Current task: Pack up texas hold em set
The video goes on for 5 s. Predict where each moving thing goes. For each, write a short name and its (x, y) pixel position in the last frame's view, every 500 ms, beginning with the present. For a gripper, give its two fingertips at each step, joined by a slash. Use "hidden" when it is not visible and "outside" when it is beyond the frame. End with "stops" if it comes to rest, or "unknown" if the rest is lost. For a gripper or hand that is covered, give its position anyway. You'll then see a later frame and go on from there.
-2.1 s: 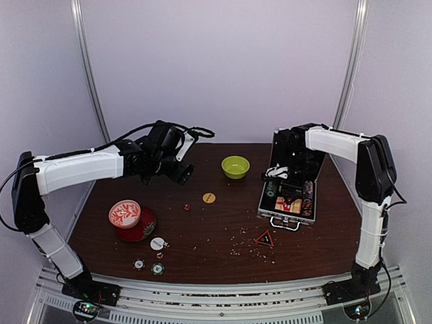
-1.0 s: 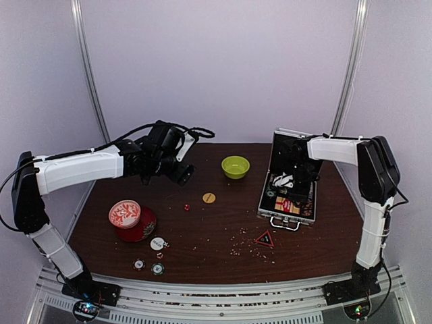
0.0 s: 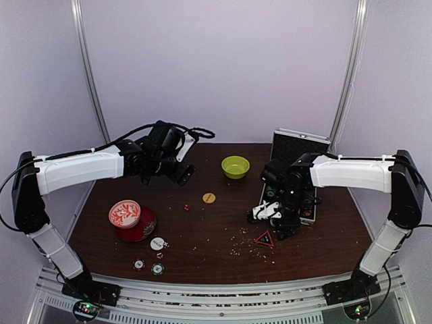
red and black triangular marker: (265, 239) (265, 239) (265, 239) (265, 240) (266, 240) (265, 239) (270, 214) (288, 192) (290, 188) (290, 188) hidden
robot's right gripper: (279, 240)/(276, 222) (267, 245)/(267, 229) (265, 247)/(267, 230) (265, 246)/(268, 229) (265, 248)/(268, 230) (264, 243)/(266, 229) (270, 217)/(273, 204) (288, 196)/(292, 183) (292, 190)/(297, 178) stops

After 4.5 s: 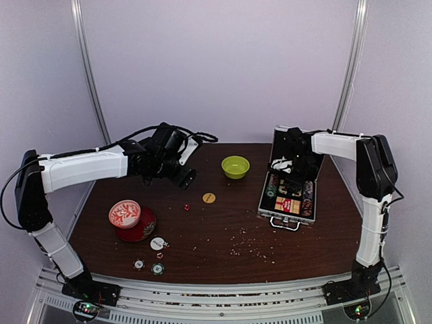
orange round blind button: (209, 198) (209, 198) (209, 198) (209, 198) (209, 198) (209, 198) (209, 198) (209, 198) hidden (234, 213) (234, 213)
robot's left gripper: (176, 161)/(194, 177) (176, 161)/(194, 177) (178, 169)/(195, 183) (155, 208)/(171, 219) (186, 187)/(202, 198) (203, 183)/(218, 193) (205, 191)/(218, 201) (207, 195)/(219, 204) (216, 207)/(226, 217) (219, 210)/(229, 222) (186, 170)/(201, 181)
robot's right gripper: (290, 191)/(296, 177) (290, 192)/(296, 178) (280, 204)/(286, 190) (275, 210)/(280, 197) (274, 209)/(278, 196) (273, 210)/(278, 197) (273, 212)/(277, 199) (273, 214)/(277, 201) (273, 214)/(278, 202) (274, 214)/(279, 200) (258, 201)/(262, 183)

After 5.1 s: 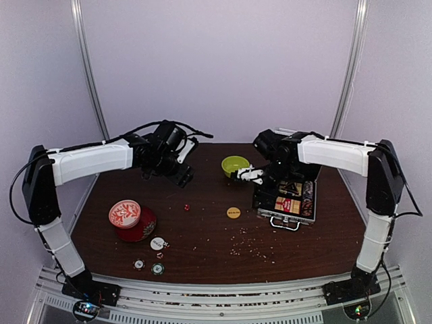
orange round blind button: (234, 213) (234, 213) (234, 213) (234, 213) (234, 214) (242, 220) (261, 208) (279, 188) (289, 176) (288, 178) (286, 181)
robot's left gripper: (176, 167)/(192, 179) (173, 155)/(190, 166) (172, 154)/(190, 165) (172, 154)/(190, 165) (172, 154)/(190, 165) (173, 154)/(190, 165) (174, 158)/(192, 168) stops
robot's right gripper: (254, 208)/(256, 191) (243, 214)/(244, 199) (234, 220)/(235, 204) (233, 220)/(234, 205) (233, 219)/(234, 207) (242, 226)/(243, 216) (255, 215)/(257, 205) (284, 185)/(289, 176) (287, 179)/(293, 171) (288, 179)/(294, 170) (289, 182)/(295, 172)

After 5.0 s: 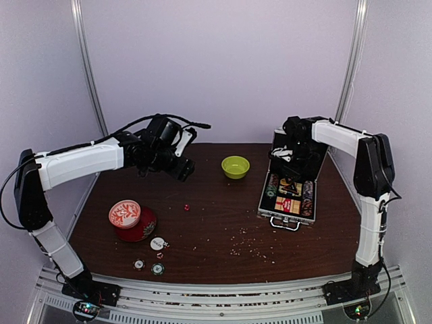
white round dealer button: (157, 244) (157, 244) (157, 244) (157, 244) (157, 244) (158, 244) (159, 244) (161, 245) (182, 254) hidden hidden
robot's left gripper: (175, 159)/(192, 170) (175, 160)/(192, 171) (168, 195)/(182, 204) (144, 229)/(160, 236) (145, 241)/(157, 246) (148, 242)/(164, 250) (154, 241)/(167, 247) (155, 240)/(166, 246) (182, 247)/(191, 256) (231, 236)/(239, 244) (232, 232)/(242, 245)
robot's right gripper: (289, 182)/(295, 173) (270, 192)/(275, 180) (268, 234)/(270, 223) (264, 232)/(265, 221) (264, 232)/(265, 221) (264, 233)/(265, 222) (264, 235)/(265, 224) (264, 237)/(265, 227) (265, 238)/(266, 227) (282, 206)/(284, 195) (285, 194)/(290, 181)

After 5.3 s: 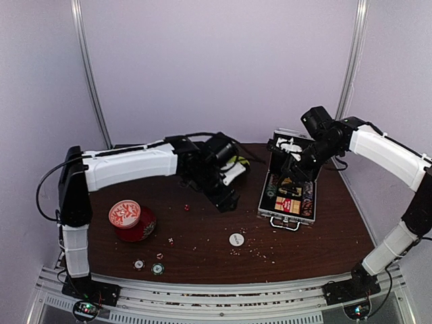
white round dealer button: (236, 240) (236, 240) (236, 240) (236, 240) (236, 240) (236, 240) hidden (236, 205) stops
robot's left gripper: (221, 195)/(234, 208) (181, 168)/(194, 177) (180, 161)/(194, 169) stops
robot's right gripper: (278, 186)/(282, 172) (254, 236)/(252, 220) (243, 247)/(240, 230) (240, 249)/(237, 233) (238, 247)/(236, 233) (239, 245)/(238, 233) (251, 222)/(251, 209) (237, 209)/(243, 195) (236, 211)/(244, 199) stops

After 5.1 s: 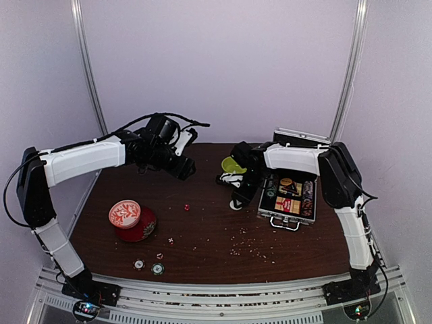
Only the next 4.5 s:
robot's right gripper: (236, 207)/(241, 200) (236, 209)/(242, 199) (234, 209)/(240, 199) (236, 212)/(240, 202) (233, 214)/(238, 204) (234, 214)/(238, 205) (246, 208)/(250, 198) (230, 208)/(236, 195) (227, 211)/(232, 200) (226, 211)/(231, 200)

